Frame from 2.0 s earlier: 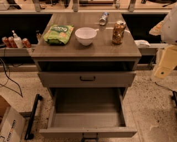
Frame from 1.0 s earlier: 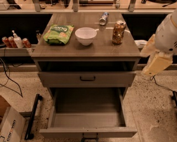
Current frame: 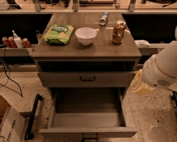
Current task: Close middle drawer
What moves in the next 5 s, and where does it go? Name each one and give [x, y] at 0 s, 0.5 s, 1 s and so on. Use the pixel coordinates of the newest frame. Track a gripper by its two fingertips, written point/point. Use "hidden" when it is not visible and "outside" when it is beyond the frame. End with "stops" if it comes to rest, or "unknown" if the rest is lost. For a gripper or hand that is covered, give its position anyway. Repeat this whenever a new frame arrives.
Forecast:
robot gripper: [132, 91]/[130, 87] [129, 94]/[128, 90] [126, 97]/[125, 93] [123, 103]/[122, 99] [120, 109]/[119, 105] [116, 115]/[115, 111] [113, 121]/[112, 117] [111, 127]/[110, 123] [110, 131]/[109, 128] [110, 135]/[110, 131] [110, 136]/[110, 133]

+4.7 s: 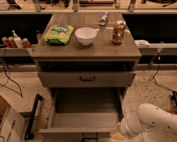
gray drawer with black handle: [88, 112] [88, 112] [88, 112] [88, 112] [88, 110] [88, 107] [88, 103] [88, 102] [88, 100] [88, 98] [88, 97]
robot gripper: [111, 136]/[110, 133] [110, 137]/[110, 134] [108, 138]/[108, 135] [107, 139]/[107, 136] [105, 137]/[105, 134] [104, 132]/[104, 130] [105, 127]/[105, 125] [105, 127]/[105, 124] [105, 123]/[105, 120] [106, 118]/[106, 116] [107, 114]/[106, 112]

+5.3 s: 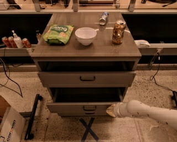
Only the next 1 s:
gray drawer with black handle: [88, 95] [88, 93] [88, 89]
robot gripper: [106, 112]/[106, 110] [106, 111]/[107, 106] [104, 116]/[108, 99]

